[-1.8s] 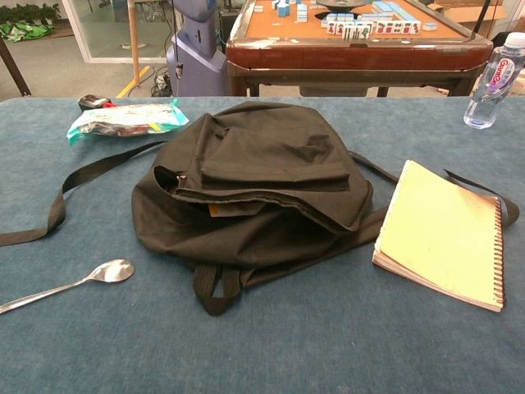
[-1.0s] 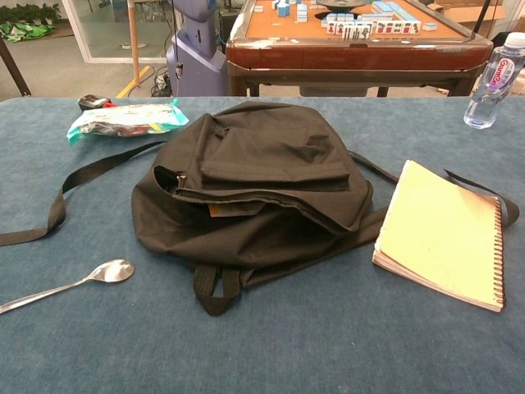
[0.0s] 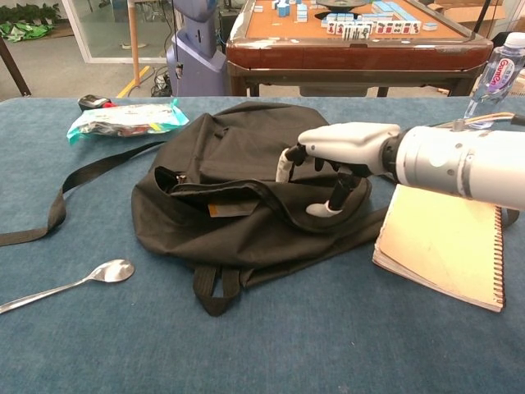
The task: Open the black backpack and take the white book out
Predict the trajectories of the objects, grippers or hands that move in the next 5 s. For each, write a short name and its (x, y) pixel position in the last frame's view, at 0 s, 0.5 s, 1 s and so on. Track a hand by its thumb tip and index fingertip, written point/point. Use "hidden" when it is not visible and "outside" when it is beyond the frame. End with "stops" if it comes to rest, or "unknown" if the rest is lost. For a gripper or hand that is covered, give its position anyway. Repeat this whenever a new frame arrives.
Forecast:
black backpack: (253, 194) (252, 189) (254, 180) (255, 177) (255, 174) (255, 166) (255, 165) (255, 168) (256, 171) stops
left robot hand: outside outside outside outside outside (126, 110)/(152, 60) (183, 144)/(206, 106) (230, 175)/(250, 142) (232, 202)/(262, 155) (233, 212)/(271, 148) (259, 197)/(290, 126)
right robot hand: (308, 209)/(281, 182) (293, 176)/(281, 148) (299, 142)/(290, 122) (301, 113)/(292, 93) (304, 85)/(296, 66) (307, 68)/(303, 50) (309, 66)/(305, 49) (310, 72)/(306, 55) (314, 80)/(310, 62) (318, 85)/(314, 67) (321, 85)/(317, 68)

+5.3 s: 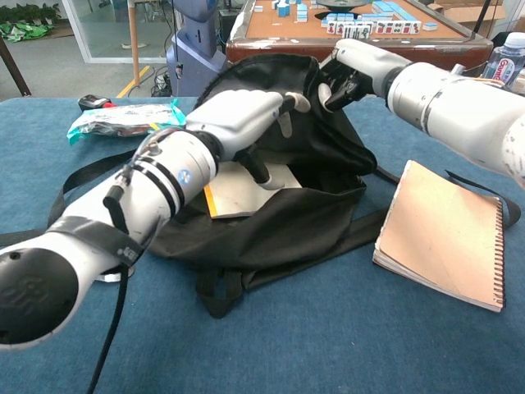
black backpack: (258, 174) (258, 176) (258, 176) (258, 175) (258, 173) (255, 172) (254, 172) (255, 170) (253, 177) (253, 190) (253, 190)
white book with yellow spine: (245, 175) (245, 175) (245, 175) (245, 175) (244, 173) (241, 161) (242, 150) (234, 140) (201, 122) (141, 67) (108, 53)
left robot hand: (282, 184)/(307, 110) (308, 225)/(334, 163) (272, 221)/(299, 151) (244, 222)/(277, 158) (240, 218)/(265, 165) (222, 196)/(239, 162) (233, 156)/(240, 145) (225, 130)/(229, 121) (173, 88)/(179, 80) (100, 7)/(111, 4) (94, 2)/(103, 3)
right robot hand: (322, 85)/(318, 67) (328, 88)/(324, 71) (327, 89)/(324, 71) (330, 88)/(326, 71) (332, 90)/(329, 72) (329, 92)/(325, 75) (329, 89)/(325, 71) (333, 88)/(329, 69) (329, 109)/(325, 87) (322, 157)/(310, 118) (375, 135)/(340, 64)

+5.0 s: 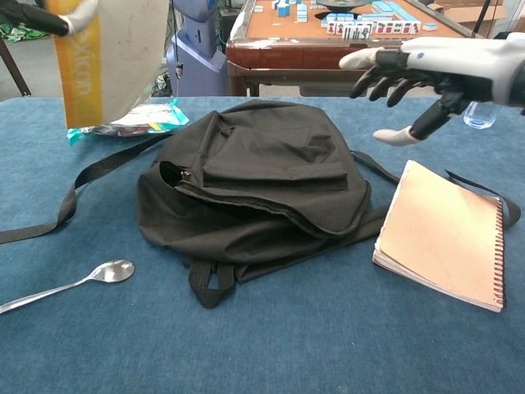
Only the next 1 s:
white book with yellow spine: (108, 53) (180, 142) (190, 177)
left robot hand: (94, 2)/(103, 3) (188, 121)/(191, 76) (98, 103)/(101, 42)
right robot hand: (375, 135)/(340, 64) (454, 103)/(427, 26) outside

